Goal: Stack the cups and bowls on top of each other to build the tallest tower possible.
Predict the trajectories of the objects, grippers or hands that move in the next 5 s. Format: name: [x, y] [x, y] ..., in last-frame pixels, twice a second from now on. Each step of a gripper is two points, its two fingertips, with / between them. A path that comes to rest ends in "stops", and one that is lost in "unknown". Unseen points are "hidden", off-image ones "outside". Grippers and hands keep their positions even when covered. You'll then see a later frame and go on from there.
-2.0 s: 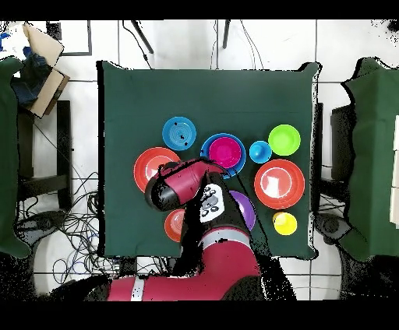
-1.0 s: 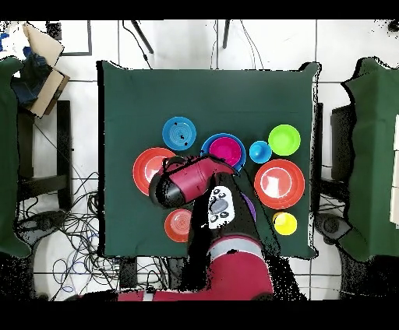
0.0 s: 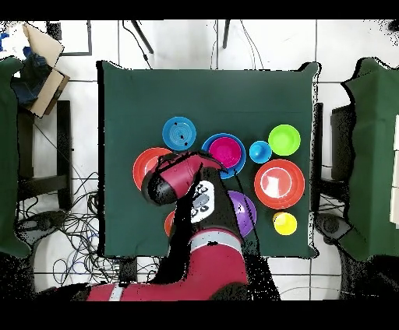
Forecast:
gripper: [176, 152]/[188, 150] [184, 151]/[184, 151] [186, 152]/[186, 152] [180, 152]/[191, 150] [180, 149]/[191, 148] [186, 144]/[198, 143] [178, 146]/[190, 144] [172, 155]/[184, 153] [172, 161]/[183, 159] [170, 167]/[181, 164] [176, 165]/[178, 165]

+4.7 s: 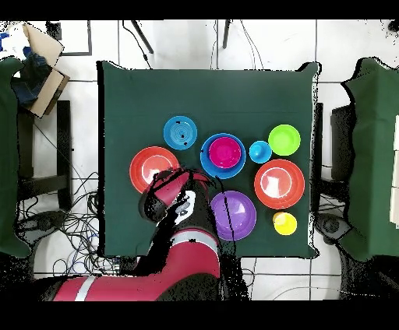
large red bowl: [154, 171] [153, 170] [155, 167] [164, 166] [168, 164] [164, 159] [166, 153] [172, 149] [166, 148] stops
gripper: [174, 167]/[179, 166] [176, 165]/[178, 164] [178, 163]/[179, 162] [183, 158]/[183, 158] [188, 157]/[188, 157] [185, 153]/[185, 153] [191, 146]/[191, 146] [196, 140]/[196, 140] [189, 137]/[189, 137] [185, 136]/[185, 136] [191, 135]/[191, 135]

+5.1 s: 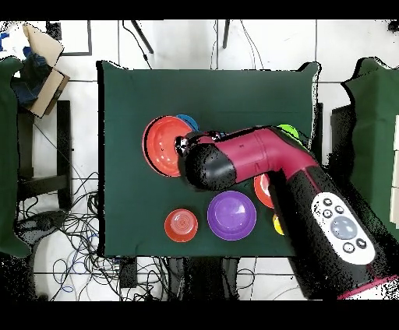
large red bowl: [170, 146] [205, 136] [221, 132] [213, 137] [211, 142] [215, 143] [219, 143] [222, 148] [224, 151] stops
gripper: [195, 133]/[195, 133] [235, 123]/[235, 123] [247, 118]/[247, 118] [234, 122]/[234, 122] [231, 128]/[231, 128] [239, 130]/[239, 130] [243, 129]/[244, 129] [235, 130]/[248, 127] [231, 128]/[244, 125] [220, 125]/[233, 121] [202, 127]/[215, 121]

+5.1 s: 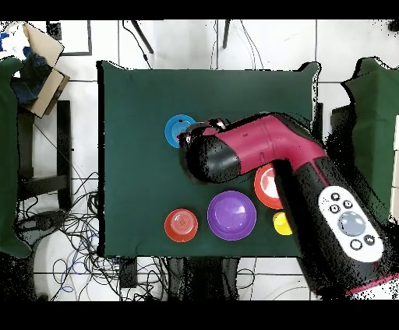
gripper: [195, 129]/[208, 123] [172, 134]/[185, 127] [164, 136]/[177, 130] [160, 128]/[174, 122] [161, 119]/[174, 116] [172, 121]/[185, 118] [172, 122]/[185, 119] [172, 125]/[185, 123] [171, 127]/[184, 125] [178, 110]/[191, 109] [185, 89]/[198, 89]

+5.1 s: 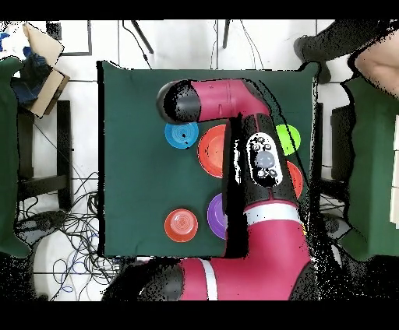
translucent blue bowl: [181, 131] [181, 131] [181, 131] [181, 131] hidden hidden [181, 131] [181, 131] [180, 131] [175, 121] [173, 118]
gripper: [186, 88]/[199, 88] [186, 90]/[199, 90] [185, 95]/[198, 95] [184, 102]/[197, 101] [181, 112]/[194, 111] [183, 115]/[195, 114] [184, 119]/[196, 118] [185, 120]/[196, 118] [186, 120]/[194, 119] [190, 115]/[190, 115] [190, 113]/[190, 113]

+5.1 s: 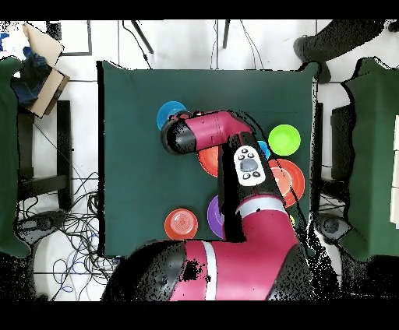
translucent blue bowl: [173, 118] [169, 118] [178, 113] [191, 112] [201, 118] [202, 130] [198, 144] [202, 148] [208, 150] [217, 153] [226, 158]
gripper: [189, 113]/[189, 113] [189, 116]/[189, 116] [199, 108]/[199, 108] [212, 109]/[212, 109] [221, 114]/[221, 114] [221, 127]/[221, 127] [214, 139]/[214, 139] [220, 144]/[220, 144] [227, 143]/[227, 143] [234, 143]/[237, 143] [230, 140]/[243, 138]

